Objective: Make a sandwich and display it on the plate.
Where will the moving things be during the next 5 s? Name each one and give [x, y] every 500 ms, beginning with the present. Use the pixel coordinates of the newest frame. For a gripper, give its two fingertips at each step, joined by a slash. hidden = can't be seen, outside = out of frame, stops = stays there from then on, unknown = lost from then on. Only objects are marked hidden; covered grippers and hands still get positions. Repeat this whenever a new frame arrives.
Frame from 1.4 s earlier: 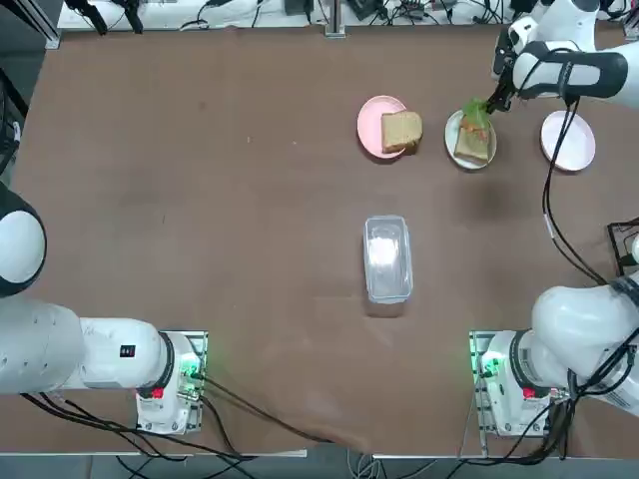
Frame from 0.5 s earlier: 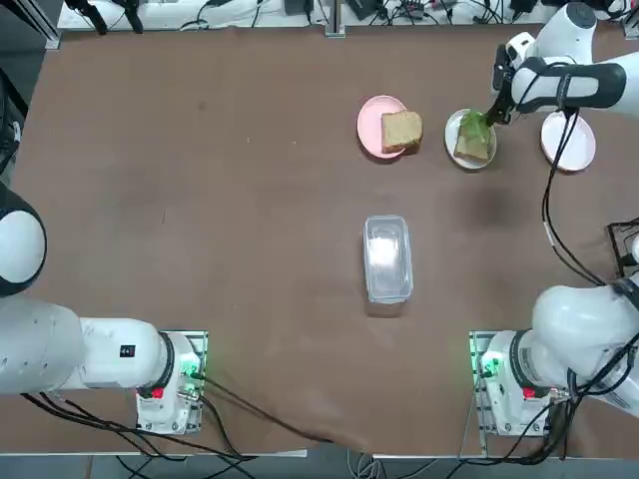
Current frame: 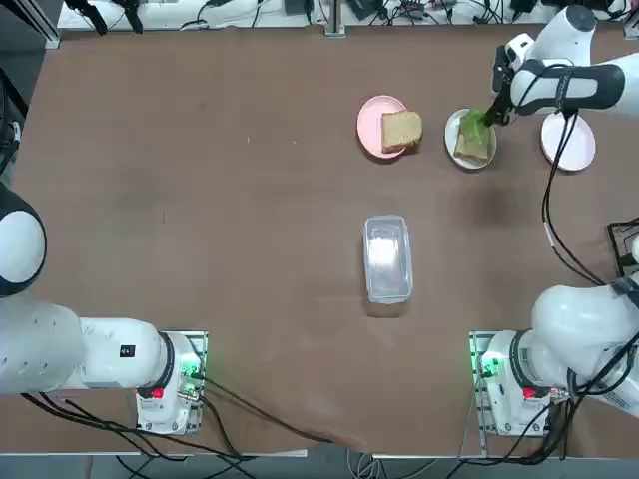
right gripper: [482, 122]/[485, 126] [486, 113]/[489, 117] [489, 105]/[492, 108] [480, 97]/[483, 99] [440, 98]/[444, 101] [420, 106]/[430, 111] [414, 110]/[429, 119] [412, 110]/[428, 121] [410, 113]/[425, 125] [408, 118]/[423, 127] [408, 121]/[418, 126]

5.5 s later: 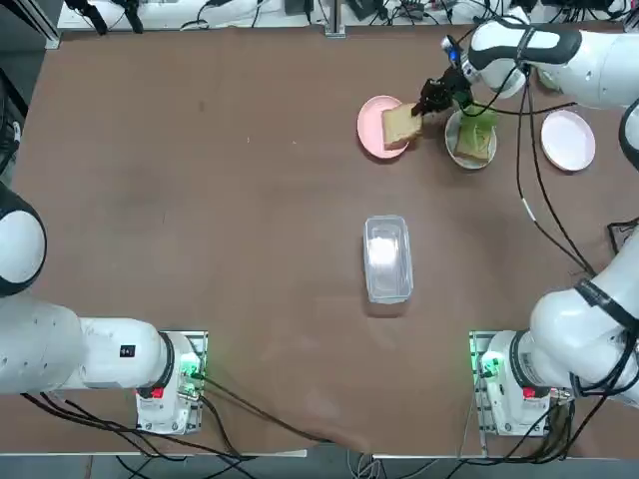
green lettuce leaf: [477, 124] [477, 124] [477, 124] [477, 124] [477, 126] [476, 127] [476, 129] [475, 132] stops
plain bread slice: [402, 125] [415, 117] [440, 106] [463, 102] [474, 109] [484, 115] [488, 121] [484, 127] stops
right gripper: [412, 113]/[420, 116] [425, 102]/[432, 104] [450, 88]/[455, 91] [474, 83]/[477, 86] [484, 90]/[487, 92] [494, 96]/[496, 98] [497, 103]/[499, 104] [492, 110]/[495, 110] [490, 112]/[493, 112] [491, 112]/[494, 111] [495, 108]/[498, 107]

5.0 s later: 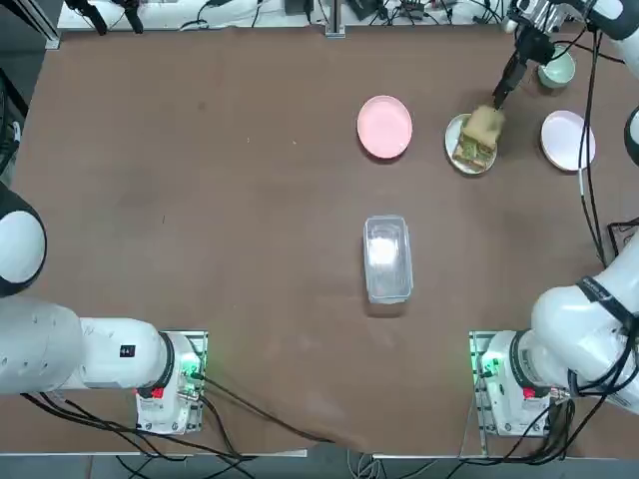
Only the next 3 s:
right gripper: [495, 108]/[498, 107] [495, 107]/[498, 106] [497, 92]/[495, 97] outside outside outside outside

